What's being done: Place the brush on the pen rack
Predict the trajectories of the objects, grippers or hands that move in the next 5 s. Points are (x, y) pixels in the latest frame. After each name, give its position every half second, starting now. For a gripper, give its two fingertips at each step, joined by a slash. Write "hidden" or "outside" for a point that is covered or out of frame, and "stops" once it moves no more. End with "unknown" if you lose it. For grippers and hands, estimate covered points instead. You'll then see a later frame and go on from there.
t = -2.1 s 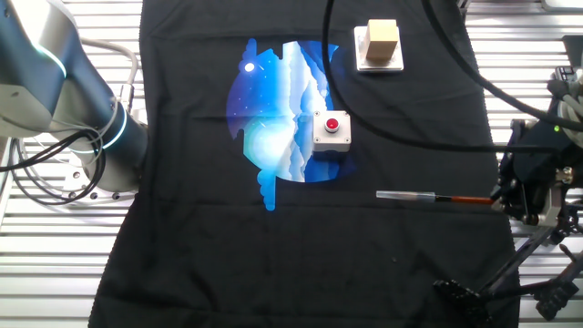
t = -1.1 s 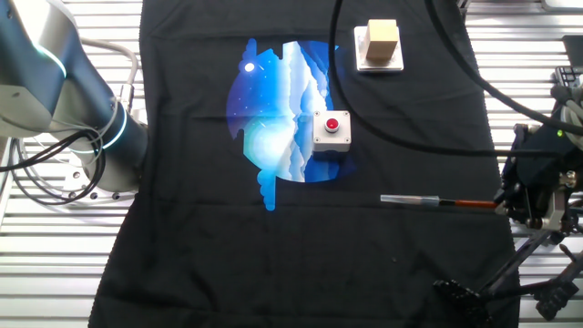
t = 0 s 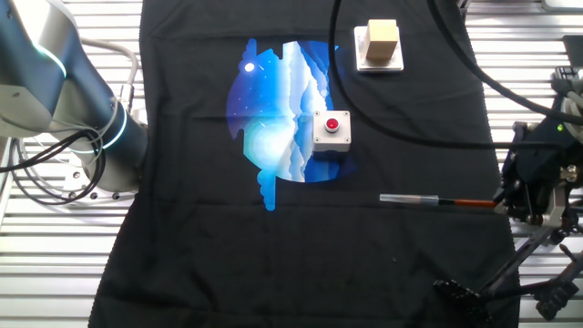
brown brush with clear cap: (475, 203) (475, 202) (476, 199) (479, 188) (482, 178) (485, 170) (490, 159) (491, 138) (490, 121) (489, 117) (493, 116)
gripper: (501, 198)/(502, 202) (501, 198)/(501, 202) (502, 196)/(502, 200) (512, 185)/(513, 189) (513, 173)/(514, 177) (515, 164)/(516, 168) (518, 153)/(519, 157) (519, 118)/(520, 122) (518, 109)/(519, 113) (517, 108)/(518, 112) (525, 107)/(526, 110)

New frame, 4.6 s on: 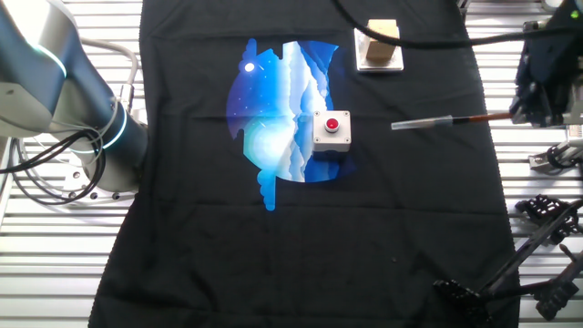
brown brush with clear cap: (488, 117) (495, 116) (489, 115) (491, 115) (490, 115) (493, 111) (489, 113) (493, 118) (497, 123) (500, 136) (506, 153)
gripper: (516, 108)/(517, 112) (524, 107)/(525, 111) (521, 108)/(521, 112) (521, 107)/(521, 111) (518, 108)/(518, 112) (526, 107)/(527, 111) (517, 110)/(517, 114) (528, 113)/(528, 117) (525, 118)/(525, 122) (532, 133)/(532, 138) (536, 150)/(536, 154)

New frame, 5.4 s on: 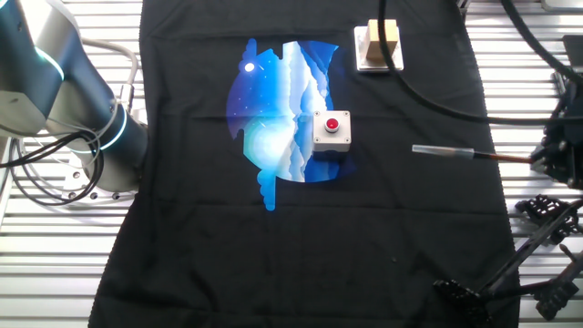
brown brush with clear cap: (508, 159) (501, 164) (496, 168) (491, 172) (486, 176) (483, 179) (481, 181) (480, 184) (478, 187) stops
gripper: (537, 156)/(537, 160) (528, 161)/(528, 165) (524, 168)/(524, 172) (517, 170)/(517, 175) (510, 173)/(510, 177) (507, 177)/(507, 181) (506, 179)/(505, 183) (501, 183)/(501, 187) (501, 185)/(501, 189) stops

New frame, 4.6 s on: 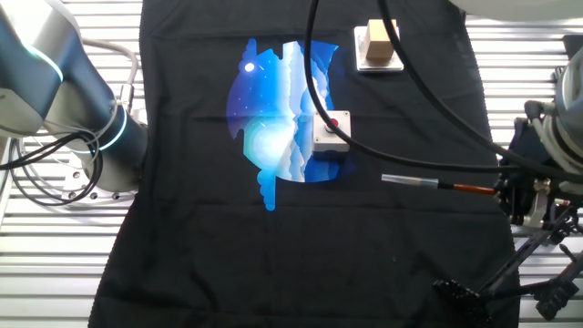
brown brush with clear cap: (477, 190) (475, 190) (475, 195) (474, 202) (475, 205) (478, 207) (480, 210) (481, 211) (493, 221) (521, 246) (527, 251)
gripper: (500, 187)/(500, 192) (499, 189)/(499, 193) (499, 193)/(499, 197) (499, 201)/(499, 206) (502, 203)/(502, 207) (506, 204)/(506, 208) (510, 207)/(510, 211) (509, 208)/(509, 212) (510, 209)/(511, 213) (509, 208)/(511, 222) (510, 210)/(512, 225)

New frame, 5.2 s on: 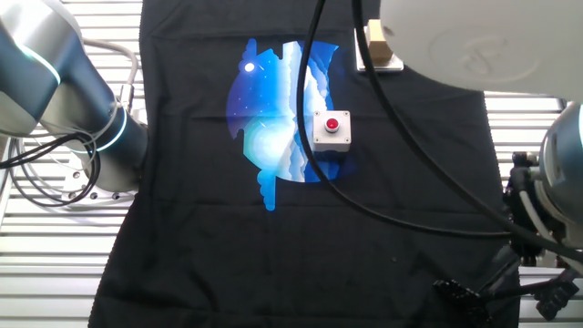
brown brush with clear cap: (527, 251) (529, 247) (531, 244) (534, 241) (536, 238) (538, 235) (535, 242) (534, 247) (538, 238) (536, 243) (534, 249)
gripper: (510, 210)/(511, 225) (510, 209)/(512, 224) (512, 170)/(512, 193) (506, 163)/(506, 186) (509, 163)/(509, 186) (509, 163)/(509, 186) (512, 155)/(512, 174) (542, 101)/(545, 114) (523, 102)/(526, 114) (500, 132)/(502, 144) (487, 142)/(489, 153)

